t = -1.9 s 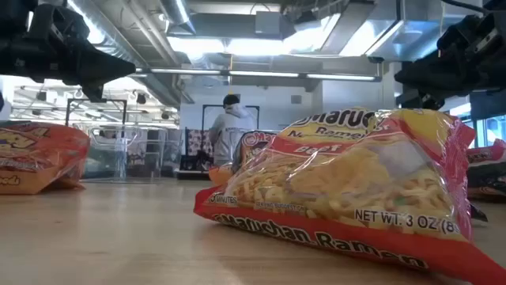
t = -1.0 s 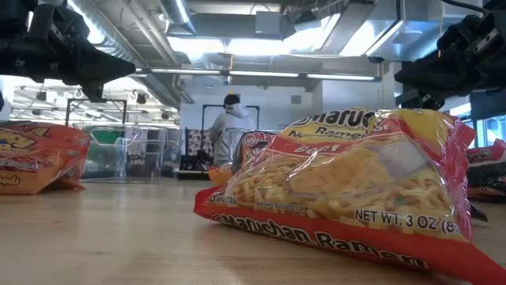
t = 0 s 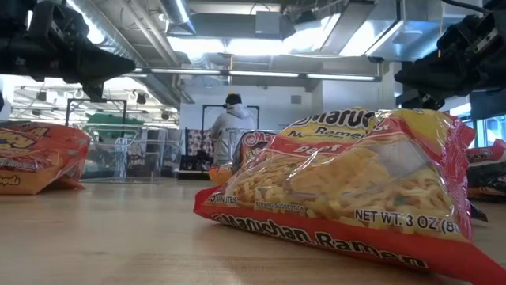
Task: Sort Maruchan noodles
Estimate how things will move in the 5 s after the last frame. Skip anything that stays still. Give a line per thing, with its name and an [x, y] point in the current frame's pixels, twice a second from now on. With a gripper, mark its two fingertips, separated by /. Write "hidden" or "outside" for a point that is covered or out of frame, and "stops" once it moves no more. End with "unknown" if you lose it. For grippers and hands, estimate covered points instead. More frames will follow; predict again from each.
black Maruchan Fire Noodle packet: [273, 157] [273, 157] [273, 157] [273, 157] [273, 157] [273, 157] [275, 157] [276, 155] [287, 138] [293, 118] [299, 99]
robot's left gripper: [135, 64]/[135, 64] [136, 35]/[136, 35] [154, 14]/[154, 13] [202, 49]/[202, 49] [212, 102]/[212, 102] [233, 137]/[233, 137] [247, 175]/[247, 175] [258, 182]/[258, 182] [281, 160]/[281, 160] [268, 164]/[268, 164] [253, 109]/[253, 109]
robot's right gripper: [398, 77]/[398, 77] [398, 77]/[398, 77] [389, 51]/[389, 51] [371, 66]/[371, 66] [352, 74]/[349, 87] [327, 130]/[327, 153] [321, 151]/[323, 175] [300, 142]/[300, 168] [293, 127]/[289, 151] [294, 132]/[292, 135] [296, 87]/[295, 90]

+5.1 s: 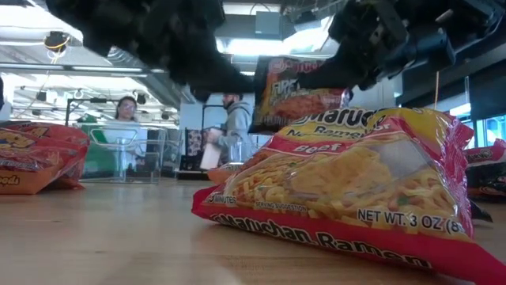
black Maruchan Fire Noodle packet: [300, 95] [305, 81] [304, 75] [294, 64] [282, 51] [276, 47] [276, 52] [277, 57] [277, 60] [277, 62] [276, 48]
robot's left gripper: [255, 85]/[255, 85] [264, 30]/[264, 28] [261, 55]/[268, 36] [258, 67]/[265, 47] [260, 63]/[266, 41] [259, 64]/[263, 53] [261, 65]/[262, 61] [258, 72]/[260, 69] [258, 72]/[259, 69] [258, 72]/[260, 67] [237, 61]/[239, 50]
robot's right gripper: [299, 82]/[298, 85] [304, 68]/[303, 72] [304, 65]/[303, 69] [300, 39]/[299, 43] [279, 28]/[279, 32] [269, 31]/[269, 35] [284, 31]/[281, 47] [295, 9]/[292, 26] [277, 49]/[273, 60] [272, 64]/[270, 68] [269, 51]/[269, 52]

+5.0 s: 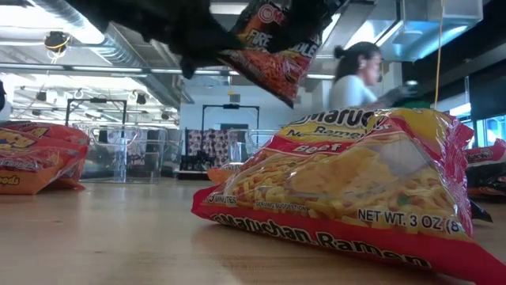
black Maruchan Fire Noodle packet: [276, 48] [271, 48] [269, 80] [266, 113] [265, 135] [265, 150] [266, 159] stops
robot's left gripper: [237, 61]/[239, 50] [197, 83]/[196, 75] [195, 94]/[193, 85] [195, 95]/[193, 86] [195, 94]/[193, 85] [195, 94]/[194, 85] [195, 95]/[194, 85] [197, 72]/[195, 59] [212, 66]/[208, 50] [241, 109]/[239, 95] [240, 110]/[237, 96]
robot's right gripper: [269, 51]/[269, 52] [268, 51]/[268, 51] [263, 59]/[263, 60] [263, 111]/[264, 112] [264, 144]/[265, 144] [262, 155]/[265, 155] [273, 120]/[276, 120] [301, 49]/[299, 57] [341, 50]/[335, 68] [326, 94]/[327, 111] [326, 136]/[328, 162]

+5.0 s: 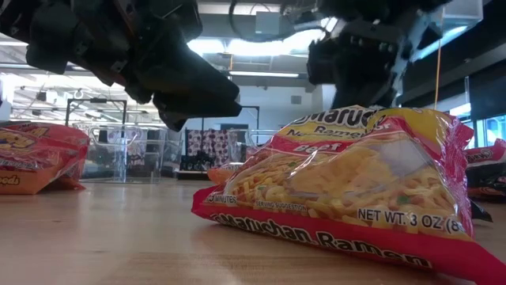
black Maruchan Fire Noodle packet: [402, 188] [402, 188] [401, 183] [346, 134] [291, 85] [269, 87] [270, 120] [272, 152] stops
robot's left gripper: [240, 110]/[237, 96] [239, 110]/[236, 95] [238, 113]/[235, 101] [208, 91]/[201, 77] [193, 88]/[185, 75] [196, 89]/[189, 77] [198, 91]/[192, 81] [199, 90]/[193, 80] [201, 91]/[197, 81] [200, 89]/[196, 78] [201, 83]/[197, 71]
robot's right gripper: [326, 136]/[328, 162] [348, 167]/[345, 203] [345, 177]/[341, 193] [324, 139]/[323, 142] [280, 69]/[280, 71] [262, 83]/[262, 83] [267, 127]/[267, 127] [268, 155]/[269, 153] [272, 141]/[272, 137] [334, 38]/[330, 51] [447, 84]/[441, 95]

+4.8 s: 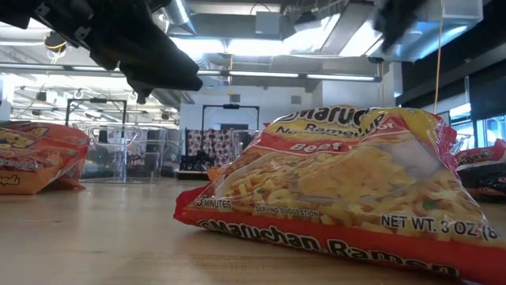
black Maruchan Fire Noodle packet: [482, 172] [475, 172] [468, 172] [461, 172] [444, 173] [433, 178] [435, 183] [442, 184] [441, 184] [438, 182] [435, 181]
red and yellow Maruchan beef ramen packet: [350, 195] [350, 195] [350, 195] [350, 195] [350, 195] [350, 195] [350, 195] [350, 195] [349, 193] [346, 189] [342, 185]
robot's left gripper: [201, 84]/[197, 71] [203, 83]/[200, 70] [204, 83]/[201, 71] [204, 83]/[201, 72] [204, 83]/[201, 71] [206, 78]/[204, 66] [219, 71]/[220, 58] [276, 90]/[280, 75] [350, 149]/[359, 157] [361, 176]/[367, 192] [358, 178]/[364, 193]
robot's right gripper: [397, 37]/[388, 53] [465, 137]/[471, 140] [458, 177]/[466, 173] [465, 198]/[469, 187] [467, 189]/[467, 188] [389, 134]/[389, 134] [324, 86]/[324, 86] [447, 107]/[435, 114] [479, 156]/[472, 166] [474, 172]/[474, 190] [450, 181]/[456, 204]

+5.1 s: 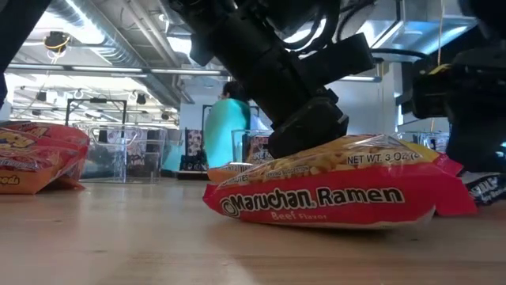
black Maruchan Fire Noodle packet: [435, 180] [415, 158] [363, 120] [338, 99] [338, 90] [327, 88] [291, 98] [260, 114] [262, 114] [266, 110] [270, 108]
robot's left gripper: [358, 178]/[364, 193] [347, 165]/[352, 181] [267, 104]/[262, 120] [289, 87]/[292, 103] [306, 79]/[308, 94] [315, 81]/[315, 82] [258, 75]/[258, 75] [245, 97]/[245, 97] [246, 96]/[246, 96] [248, 94]/[248, 94] [255, 87]/[255, 87]
robot's right gripper: [435, 178]/[440, 202] [414, 161]/[412, 169] [373, 95]/[372, 97] [342, 91]/[342, 92] [341, 68]/[340, 70] [339, 64]/[337, 71] [380, 54]/[364, 87] [325, 20]/[313, 41] [290, 60]/[284, 77] [275, 103]/[273, 106] [272, 117]/[268, 118]

